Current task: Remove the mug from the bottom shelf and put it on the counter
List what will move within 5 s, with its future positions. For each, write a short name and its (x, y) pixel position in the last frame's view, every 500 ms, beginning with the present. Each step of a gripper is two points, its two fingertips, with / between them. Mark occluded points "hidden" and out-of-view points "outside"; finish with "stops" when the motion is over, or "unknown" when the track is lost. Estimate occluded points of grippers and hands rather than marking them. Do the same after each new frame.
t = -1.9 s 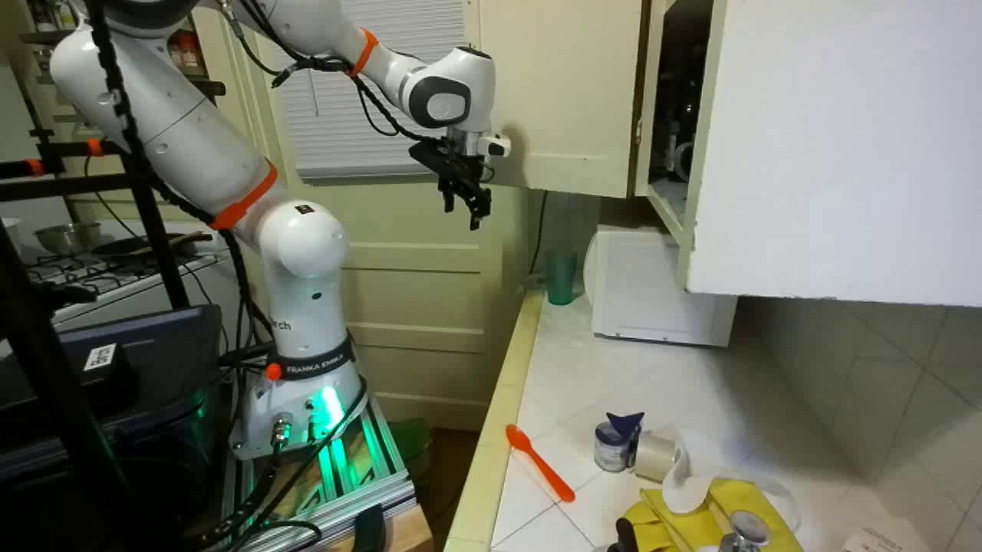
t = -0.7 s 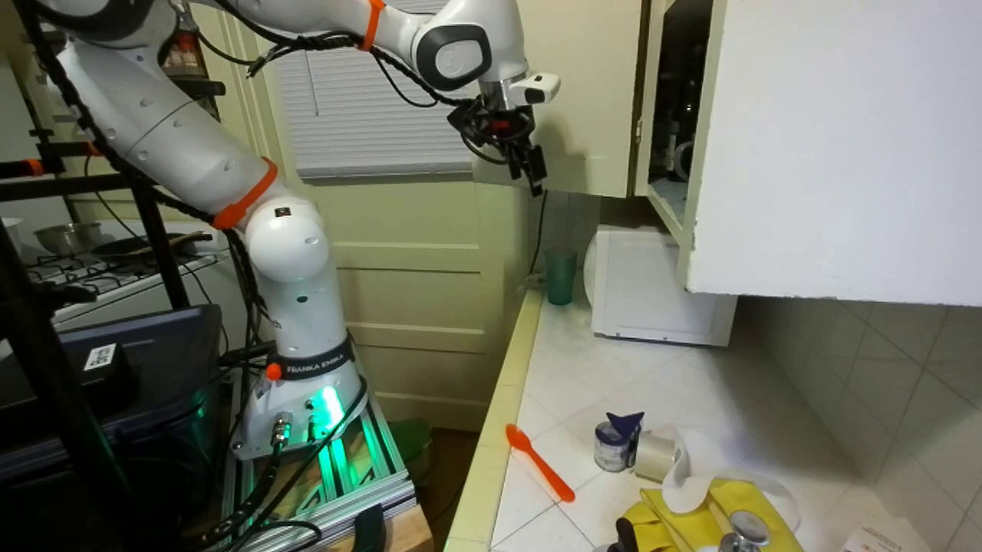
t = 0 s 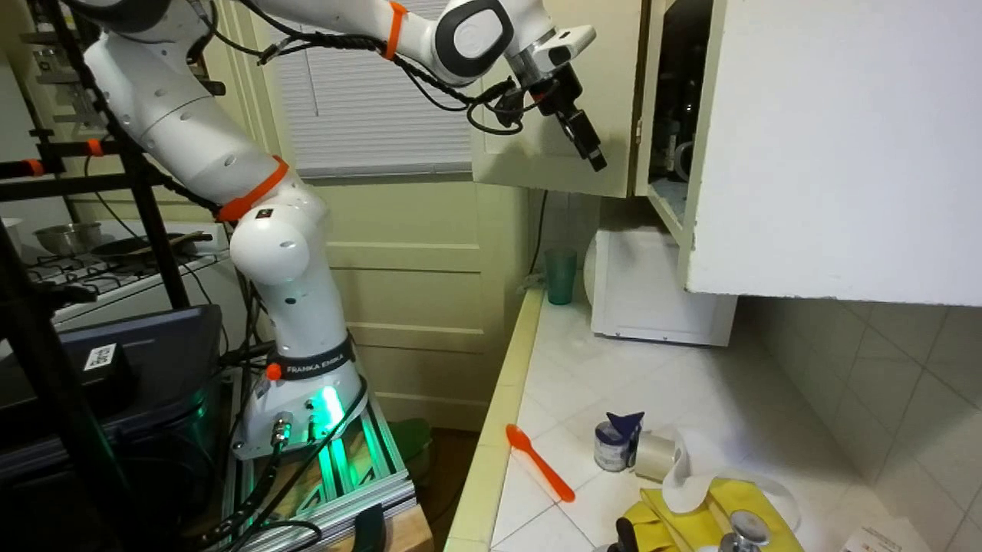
gripper: (602, 168)/(589, 158) (622, 159)/(615, 149) (629, 160)/(623, 148) (648, 154)/(642, 142) (684, 153)/(674, 138) (706, 141)/(697, 124) (707, 149)/(704, 126) (711, 157)/(711, 138) (711, 161)/(712, 138) (718, 159)/(718, 150) (724, 158)/(724, 152)

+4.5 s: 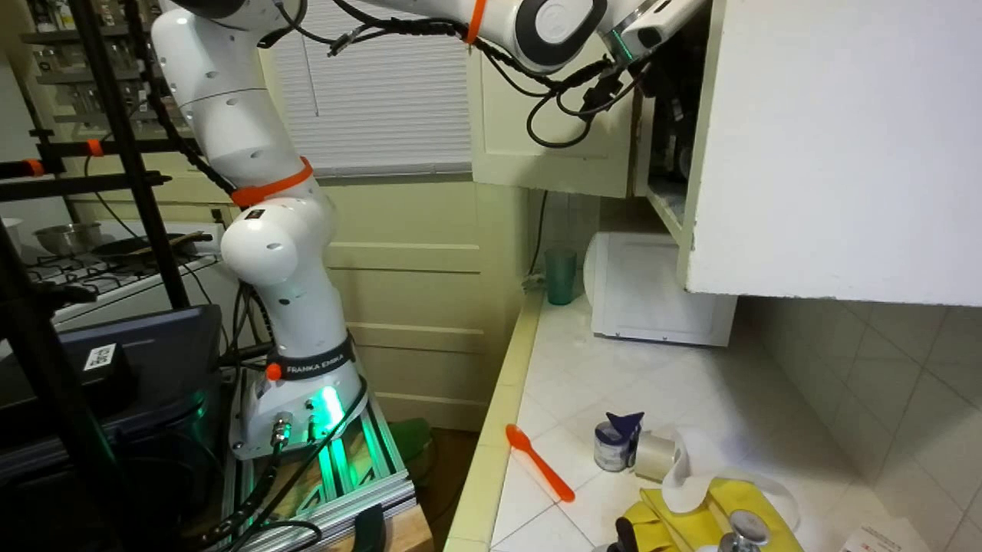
gray mug: (701, 158) (701, 158) (701, 158) (695, 158) (680, 161) (673, 159) (666, 155) (645, 159) (617, 181) (596, 216) (590, 255)
gripper: (718, 158)/(719, 151) (724, 158)/(724, 152) (715, 159)/(715, 156) (707, 159)/(707, 156) (685, 159)/(685, 157) (671, 159)/(672, 156) (665, 152)/(666, 149) (647, 155)/(647, 153) (618, 177)/(618, 175) (593, 218)/(593, 216) (593, 257)/(593, 254)

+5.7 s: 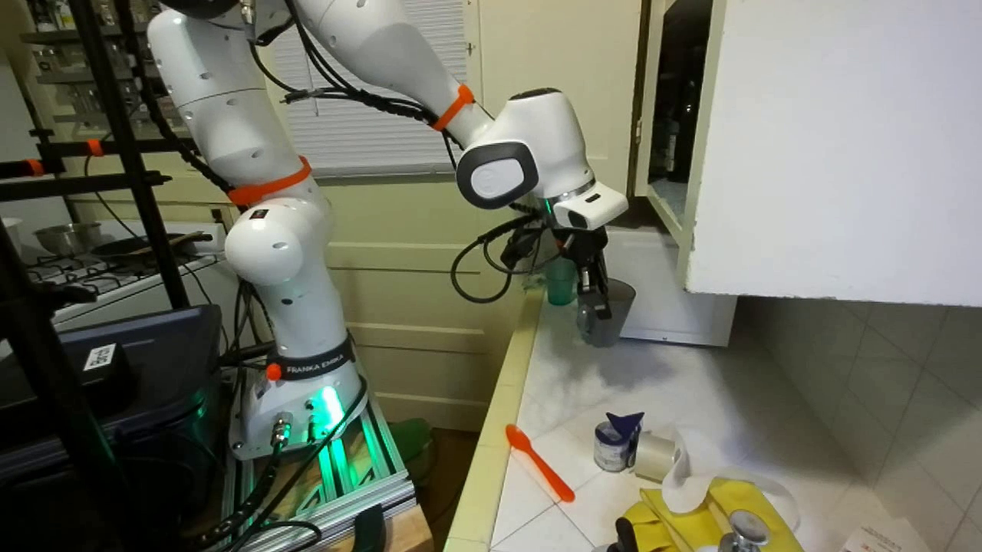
gray mug: (606, 313) (612, 344) (614, 357) (616, 367) (618, 371) stops
gripper: (606, 318)/(606, 314) (611, 350)/(611, 347) (613, 369)/(613, 366) (613, 375)/(614, 372) (615, 377)/(616, 374) (620, 381)/(621, 377) (628, 384)/(634, 362) (633, 375)/(642, 341) (637, 364)/(645, 330) (631, 349)/(640, 316) (609, 331)/(616, 300)

